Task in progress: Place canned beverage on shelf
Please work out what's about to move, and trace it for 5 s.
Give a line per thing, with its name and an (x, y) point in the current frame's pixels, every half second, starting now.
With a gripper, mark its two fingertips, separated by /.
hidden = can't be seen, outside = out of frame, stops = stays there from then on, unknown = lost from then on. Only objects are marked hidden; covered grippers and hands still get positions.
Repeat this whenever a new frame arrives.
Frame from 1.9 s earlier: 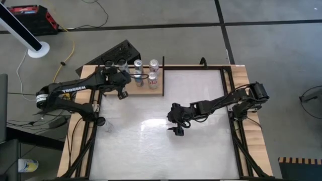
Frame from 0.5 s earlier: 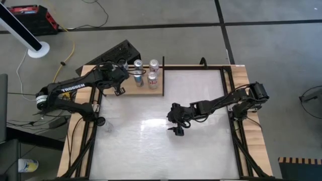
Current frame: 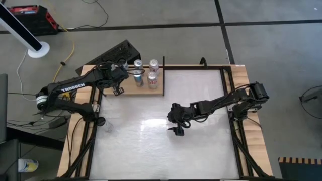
robot's left gripper: (116, 78)/(116, 78) (121, 81)/(121, 81) (118, 79)/(118, 79) (117, 79)/(117, 79) (118, 78)/(118, 78) (125, 100)/(125, 100) (110, 122)/(110, 122) (111, 114)/(110, 121) (111, 116)/(110, 128) (104, 114)/(106, 125) (102, 114)/(107, 123)

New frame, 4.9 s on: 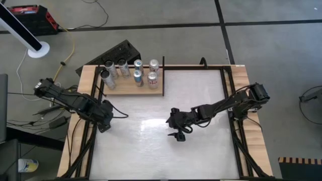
tall silver can with black top: (105, 125) (105, 125) (105, 125) (114, 125) (121, 124) (122, 122) (123, 120) hidden hidden hidden hidden
robot's left gripper: (102, 114)/(107, 124) (98, 117)/(104, 126) (98, 119)/(104, 127) (104, 119)/(107, 126) (117, 116)/(117, 124) (122, 114)/(120, 122) (122, 113)/(121, 125) (121, 113)/(123, 124) (121, 114)/(125, 125) (122, 115)/(124, 122) (122, 96)/(123, 104)

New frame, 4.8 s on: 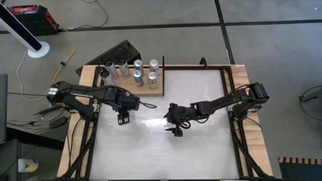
robot's left gripper: (124, 106)/(125, 114) (121, 84)/(122, 92) (119, 76)/(121, 84) (121, 77)/(122, 84) (120, 73)/(121, 83) (122, 70)/(124, 80) (116, 84)/(117, 92) (119, 87)/(119, 88) (119, 85)/(119, 85) (120, 83)/(120, 83) (129, 84)/(129, 84)
robot's right gripper: (165, 130)/(164, 117) (165, 128)/(164, 116) (164, 122)/(163, 110) stops

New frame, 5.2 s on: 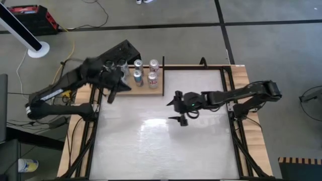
robot's left gripper: (131, 88)/(131, 88) (129, 100)/(129, 100) (125, 103)/(125, 103) (123, 101)/(123, 101) (125, 102)/(125, 102) (127, 103)/(127, 103) stops
robot's right gripper: (167, 118)/(166, 105) (177, 110)/(177, 102) (191, 103)/(191, 102) (197, 103)/(197, 102) (197, 107)/(197, 105) (197, 108)/(197, 107) stops

